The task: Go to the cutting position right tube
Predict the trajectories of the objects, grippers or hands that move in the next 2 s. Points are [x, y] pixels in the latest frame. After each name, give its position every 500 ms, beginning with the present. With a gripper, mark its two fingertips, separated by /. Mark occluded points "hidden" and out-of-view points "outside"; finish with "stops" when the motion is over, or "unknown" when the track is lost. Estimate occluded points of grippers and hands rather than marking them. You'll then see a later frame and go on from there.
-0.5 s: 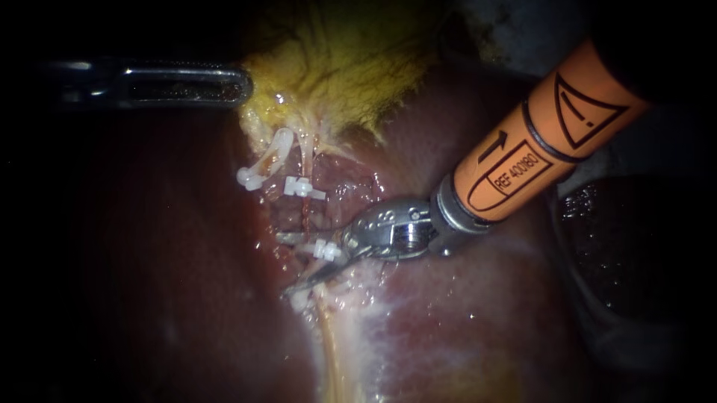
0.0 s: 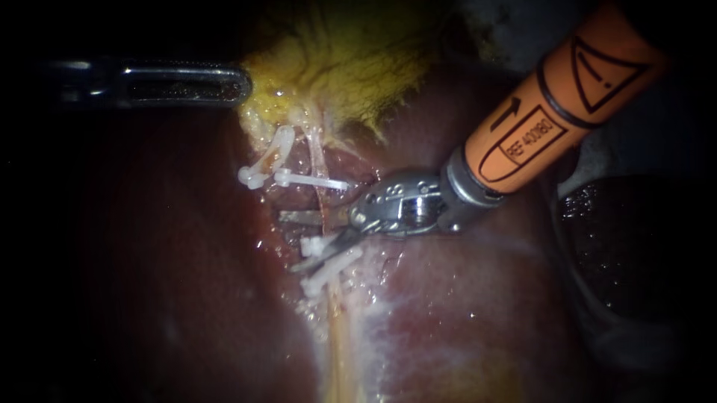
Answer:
right gripper: [278, 216]/[288, 270] [279, 198]/[290, 242] [271, 211]/[293, 247] [253, 225]/[288, 259] [245, 225]/[283, 260]

